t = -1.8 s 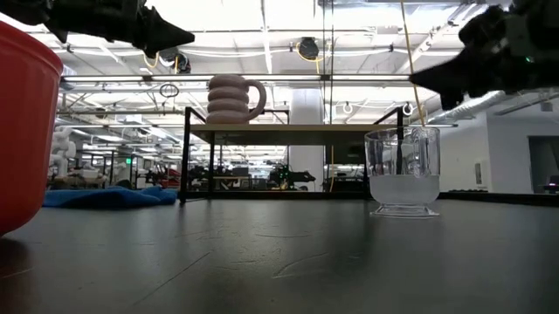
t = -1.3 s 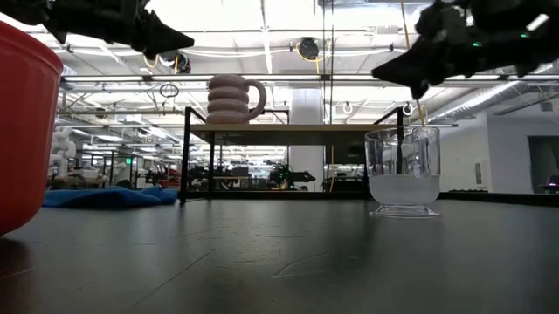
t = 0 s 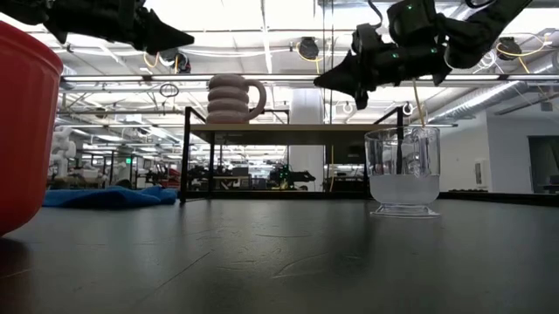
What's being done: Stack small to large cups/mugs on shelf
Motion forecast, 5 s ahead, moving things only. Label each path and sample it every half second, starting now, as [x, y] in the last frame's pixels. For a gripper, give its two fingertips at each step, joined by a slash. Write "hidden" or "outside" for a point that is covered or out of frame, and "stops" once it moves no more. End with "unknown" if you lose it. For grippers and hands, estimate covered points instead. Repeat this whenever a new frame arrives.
left gripper: [194, 37]/[193, 42] [193, 40]/[193, 45] [193, 42]/[192, 47] [193, 41]/[192, 45] [193, 41]/[192, 45] [193, 41]/[192, 45] [193, 43]/[192, 47] [192, 47]/[191, 51] stops
right gripper: [314, 80]/[314, 84] [296, 84]/[296, 87] [281, 83]/[282, 87] [278, 73]/[280, 80] [275, 78]/[280, 89] [277, 85]/[280, 94] [273, 83]/[278, 91] [262, 87]/[269, 96] [255, 85]/[264, 96] [247, 77]/[257, 89] [243, 73]/[253, 85]

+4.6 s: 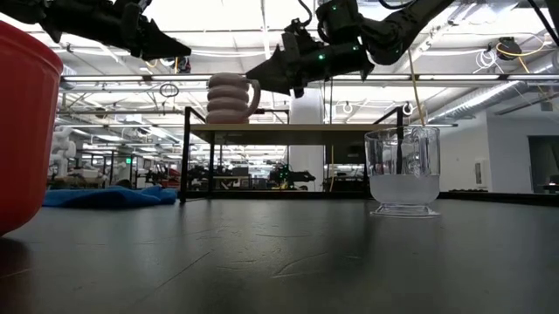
left gripper: [191, 51]/[190, 55] [191, 52]/[190, 56] [190, 52]/[190, 57] [190, 52]/[190, 57] [190, 52]/[190, 57] [190, 53]/[189, 57] [190, 53]/[189, 58] [190, 53]/[189, 58] [185, 48]/[184, 52] [161, 12]/[161, 18] [145, 0]/[146, 7]
right gripper: [245, 75]/[256, 87] [242, 72]/[252, 85] [239, 69]/[248, 82] [237, 63]/[244, 77] [236, 59]/[241, 73] [238, 61]/[242, 75] [258, 66]/[261, 78] [284, 44]/[284, 53] [318, 29]/[317, 36] [359, 37]/[359, 41] [389, 57]/[389, 62]

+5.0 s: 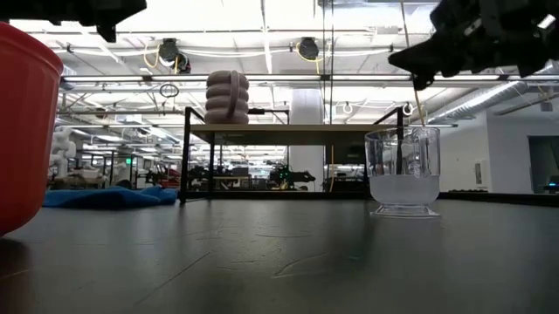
left gripper: [145, 0]/[146, 7] [135, 15]/[137, 23] [140, 52]/[141, 59] [144, 69]/[145, 76] [145, 74]/[146, 81] [145, 74]/[146, 81] [145, 74]/[146, 81] [144, 71]/[145, 78] [110, 99]/[99, 104] [54, 148]/[22, 148] [54, 150]/[12, 149]
right gripper: [389, 57]/[389, 62] [421, 51]/[421, 58] [421, 65]/[422, 71] [422, 71]/[422, 77] [423, 74]/[423, 80] [423, 74]/[423, 80] [423, 66]/[423, 73] [422, 66]/[422, 72] [421, 76]/[422, 82] [420, 92]/[421, 98] [420, 90]/[421, 95]

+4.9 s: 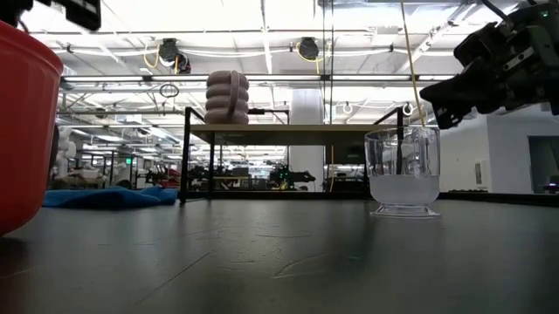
left gripper: [52, 148]/[13, 148] [59, 155]/[9, 153] [42, 140]/[0, 135] outside outside outside outside outside outside outside outside

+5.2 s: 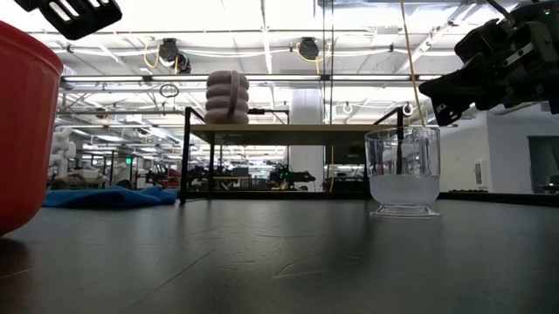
red mug: [19, 125] [19, 125] [19, 125] [19, 125] [19, 125] [19, 125] [19, 125] [20, 123] [23, 116] [26, 109] [36, 89]
left gripper: outside [48, 85]/[0, 77] [52, 95]/[0, 87] [60, 92]/[1, 86] [66, 88]/[4, 83] [50, 91]/[8, 91] [49, 103]/[25, 103] [53, 94]/[40, 96] [59, 85]/[46, 87] [64, 75]/[51, 77] [68, 68]/[56, 70]

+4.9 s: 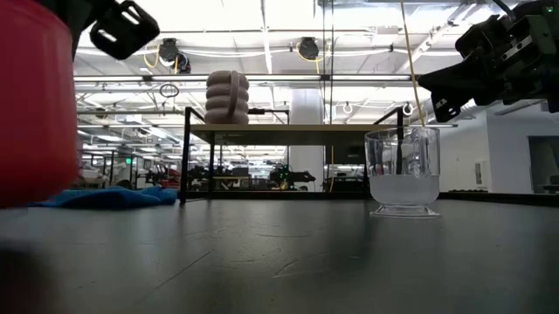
red mug: [28, 103] [70, 33] [81, 21] [93, 9] [101, 8] [109, 7] [131, 14] [169, 23] [224, 32] [250, 31] [257, 23]
left gripper: [68, 68]/[56, 70] outside outside outside outside outside outside outside [229, 26]/[226, 31] [233, 20]/[230, 25] [240, 11]/[237, 16]

